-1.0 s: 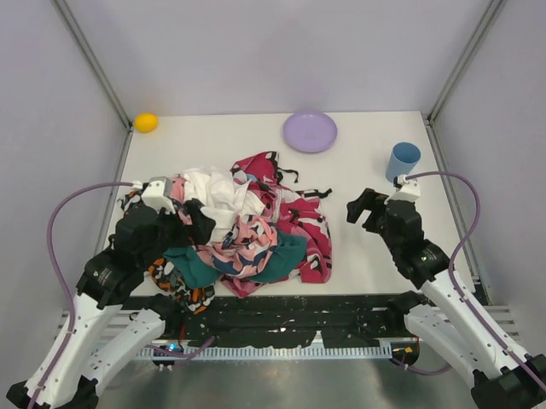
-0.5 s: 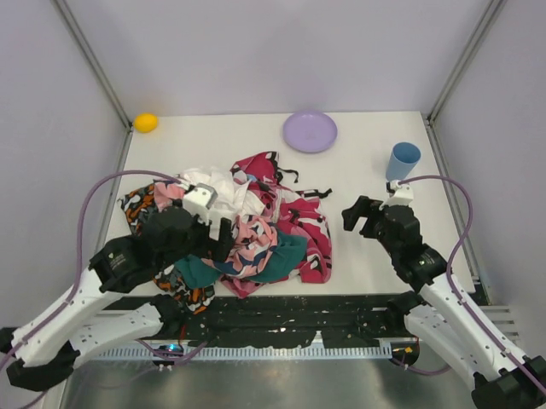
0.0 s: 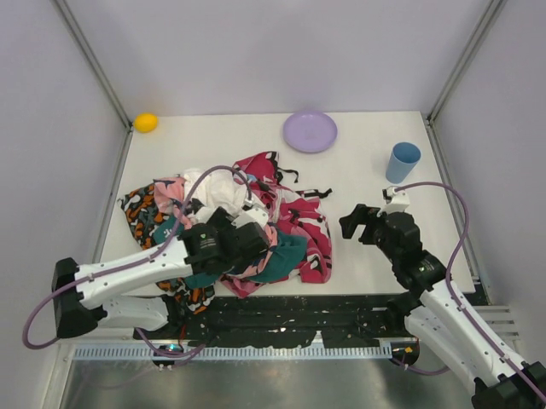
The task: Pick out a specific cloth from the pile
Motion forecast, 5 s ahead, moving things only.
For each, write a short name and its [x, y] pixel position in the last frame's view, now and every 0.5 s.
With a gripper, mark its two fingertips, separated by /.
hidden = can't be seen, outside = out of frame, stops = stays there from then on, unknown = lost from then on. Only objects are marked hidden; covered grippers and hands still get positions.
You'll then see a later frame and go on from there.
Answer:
light blue cloth: hidden hidden hidden hidden hidden hidden hidden hidden hidden [225, 209] [235, 195]
white cloth: [218, 198] [218, 198] [215, 194] [209, 192] hidden [171, 159] [173, 158] [171, 155] [170, 152] hidden [173, 141]
light pink and navy patterned cloth: [227, 233] [224, 233] [220, 231] [211, 217] [195, 177] [194, 181] [189, 179] [187, 174] [172, 163] [127, 135] [140, 141]
dark teal cloth: [234, 256] [234, 256] [233, 254] [230, 244] [225, 219] [224, 220] [220, 221] [207, 212] [183, 199] [128, 175] [125, 179]
magenta camouflage cloth: [280, 223] [280, 223] [279, 222] [274, 217] [266, 210] [266, 210] [266, 210] [263, 202] [252, 193] [219, 182] [205, 193]
left gripper: [246, 266]/[256, 239] [247, 268]/[259, 247] [245, 262]/[254, 252] [232, 238]/[240, 231] [199, 178]/[205, 171] [201, 193]/[220, 177] [266, 249]/[284, 219] [259, 224]/[271, 207] [238, 194]/[245, 188] [175, 159]/[181, 156] [157, 189]/[163, 185]
right gripper: [345, 237]/[363, 243] [344, 239]/[363, 244] [344, 239]/[363, 244] [345, 240]/[364, 244] [340, 244]/[359, 247] [341, 245]/[360, 248] [342, 247]/[361, 251] [343, 247]/[361, 251] [338, 248]/[357, 251] [314, 245]/[333, 247] [283, 202]/[301, 206]

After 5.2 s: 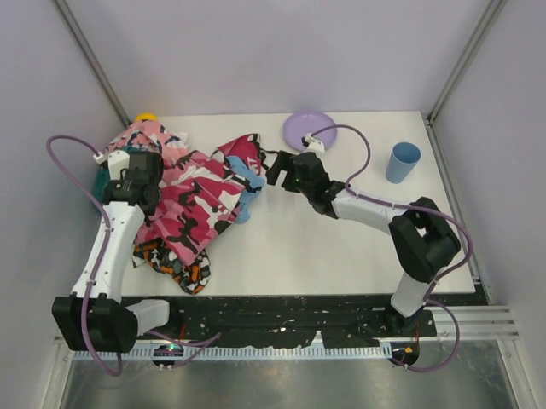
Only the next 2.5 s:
light blue cloth: [239, 189] [237, 189] [238, 190] [287, 194] [334, 208] [350, 225]
magenta camouflage cloth: [199, 198] [199, 198] [197, 196] [203, 189] [212, 190] [213, 191]
left gripper: [148, 202]/[155, 199] [148, 198]/[155, 194] [143, 183]/[150, 180] [147, 174]/[154, 170] [156, 195]/[168, 182] [162, 217]/[160, 188]
right gripper: [269, 182]/[286, 188] [247, 191]/[260, 194] [248, 187]/[251, 189] [286, 157]/[288, 160] [330, 166]/[341, 171] [358, 190]/[377, 196]

